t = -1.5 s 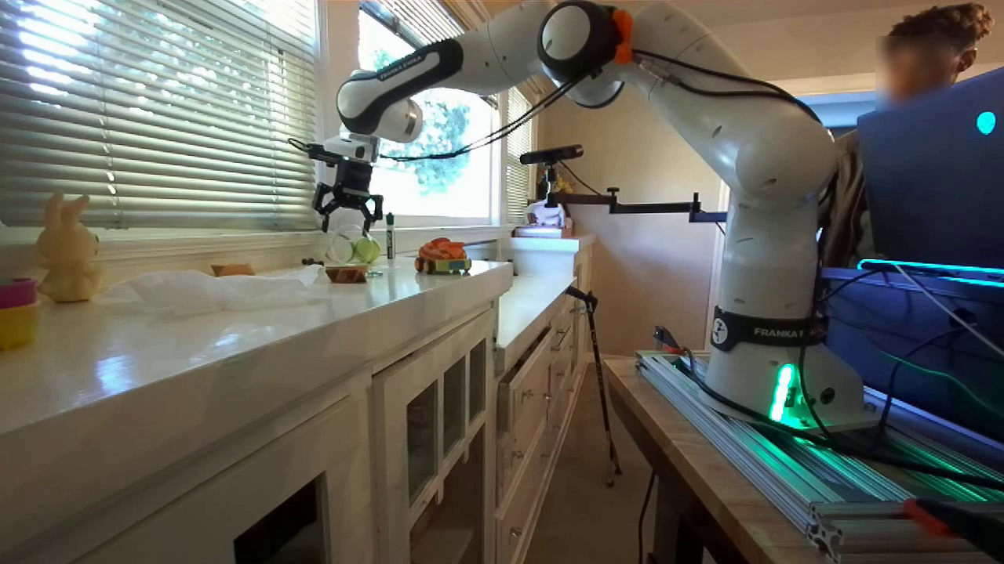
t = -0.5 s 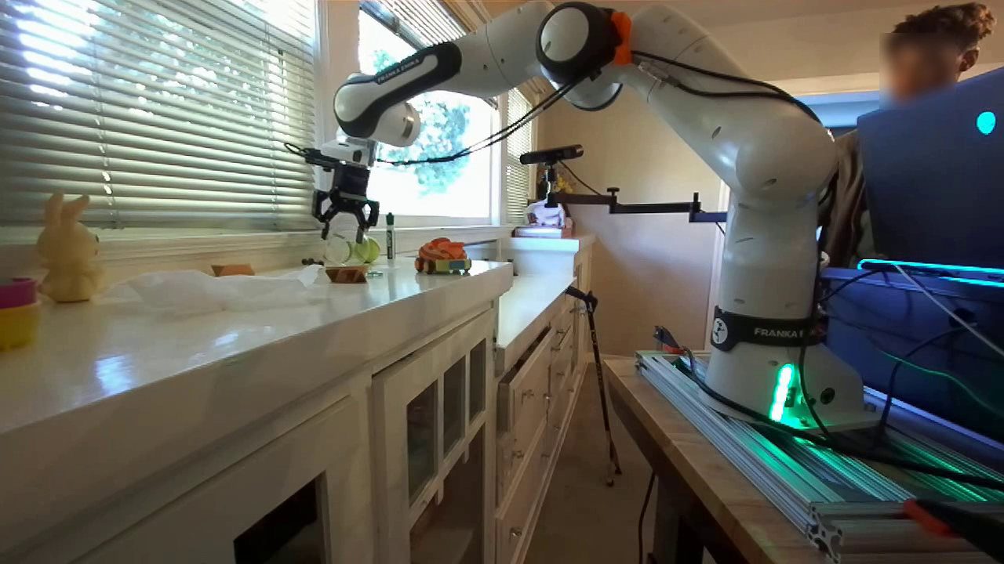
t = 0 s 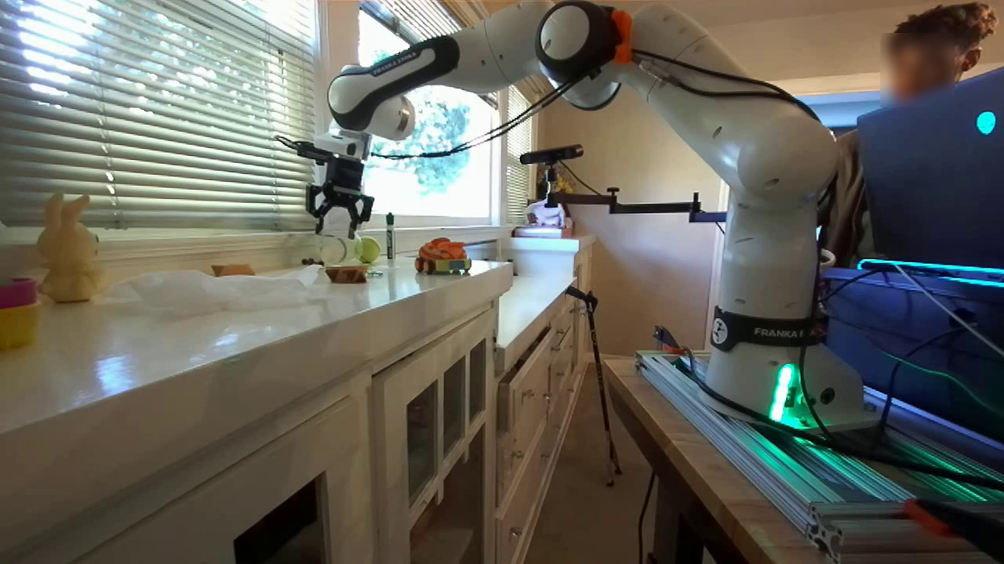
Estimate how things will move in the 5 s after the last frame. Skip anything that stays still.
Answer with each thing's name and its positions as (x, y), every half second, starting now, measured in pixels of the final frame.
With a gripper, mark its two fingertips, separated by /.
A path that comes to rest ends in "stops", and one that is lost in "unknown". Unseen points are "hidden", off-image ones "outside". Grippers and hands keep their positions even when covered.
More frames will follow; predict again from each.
clear glass cup: (325, 249) (325, 249) (326, 249) (325, 248) (321, 247) (312, 244) (303, 242) (300, 242) (305, 248) (312, 252) (318, 251)
gripper: (320, 236)/(350, 239) (321, 238)/(355, 240) (325, 241)/(353, 243) (326, 241)/(351, 241) (314, 237)/(340, 236) (301, 235)/(326, 231) (280, 233)/(308, 229) (275, 237)/(308, 234) (274, 238)/(316, 234) (281, 229)/(326, 226) (297, 232)/(340, 234)

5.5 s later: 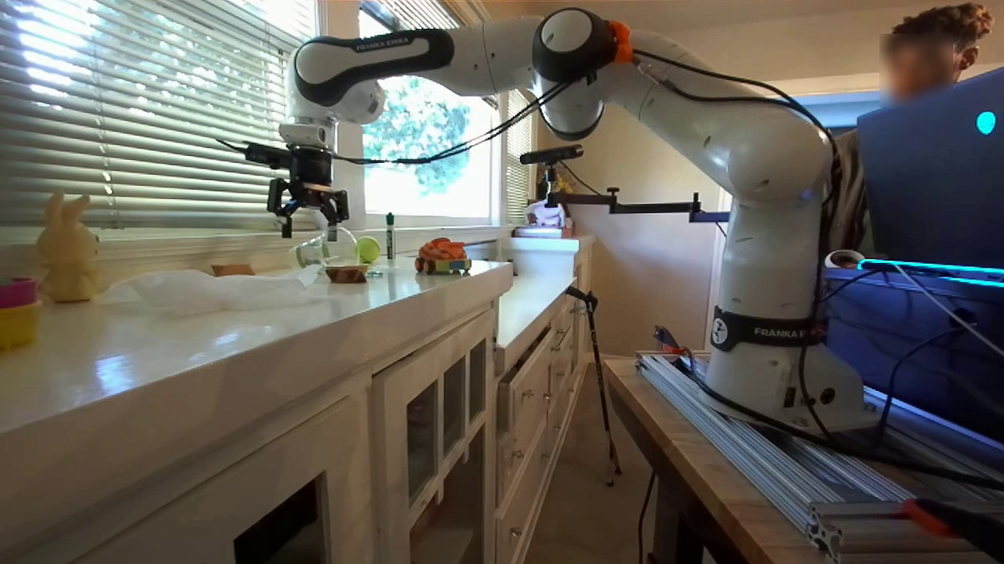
clear glass cup: (323, 251) (322, 251) (322, 251) (320, 251) (318, 251) (318, 251) (318, 250) (316, 249) (311, 246) (302, 240) (296, 235)
gripper: (290, 241)/(332, 242) (304, 246)/(342, 245) (307, 248)/(344, 247) (303, 247)/(340, 246) (293, 242)/(331, 243) (285, 252)/(324, 253) (284, 258)/(319, 259) (291, 261)/(313, 262) (285, 254)/(309, 254) (279, 242)/(300, 240) (268, 230)/(289, 225)

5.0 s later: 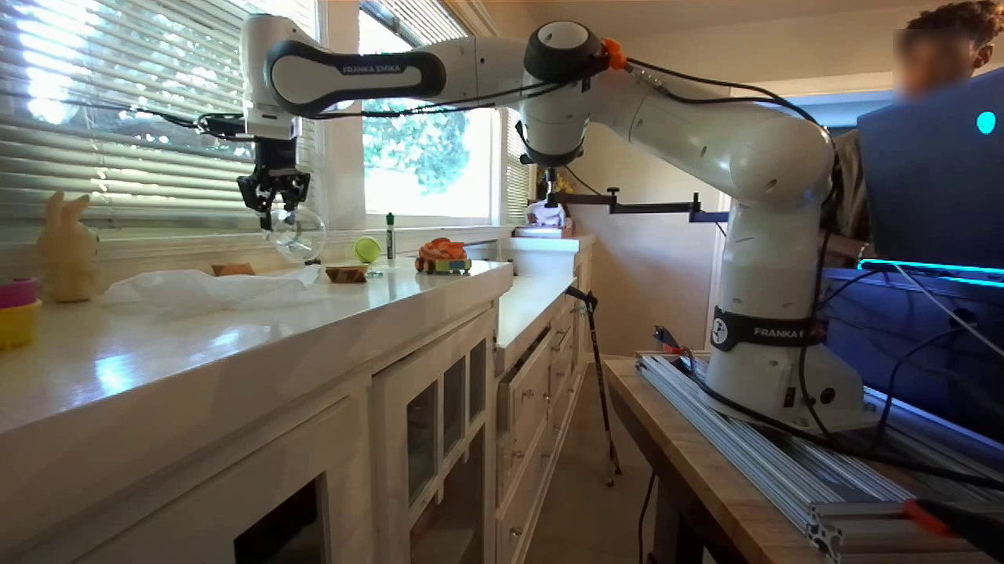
clear glass cup: (296, 235) (283, 236) (270, 237) (264, 237) (268, 229) (278, 230) (286, 231) (292, 228) stops
gripper: (268, 230)/(289, 225) (250, 221)/(272, 215) (243, 221)/(266, 215) (232, 224)/(256, 217) (238, 215)/(263, 208) (248, 215)/(274, 208) (262, 228)/(287, 221) (271, 227)/(296, 219) (272, 212)/(295, 202) stops

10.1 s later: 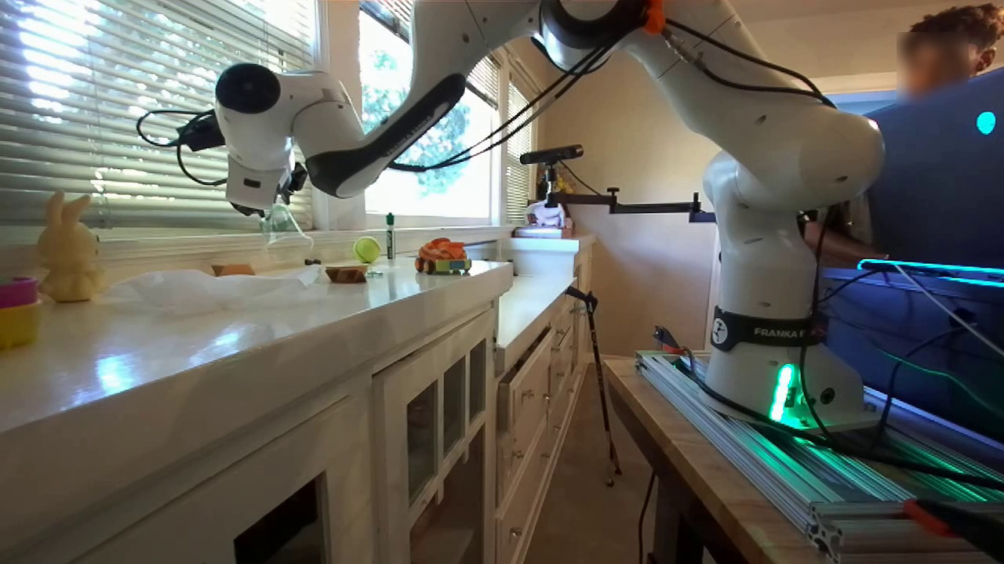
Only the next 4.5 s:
gripper: (258, 211)/(281, 200) (257, 211)/(280, 199) (255, 214)/(277, 202) (245, 217)/(285, 196) (236, 214)/(279, 193) (214, 147)/(266, 139) (226, 99)/(280, 112) (227, 104)/(280, 117) (191, 109)/(259, 137) (292, 118)/(344, 132)

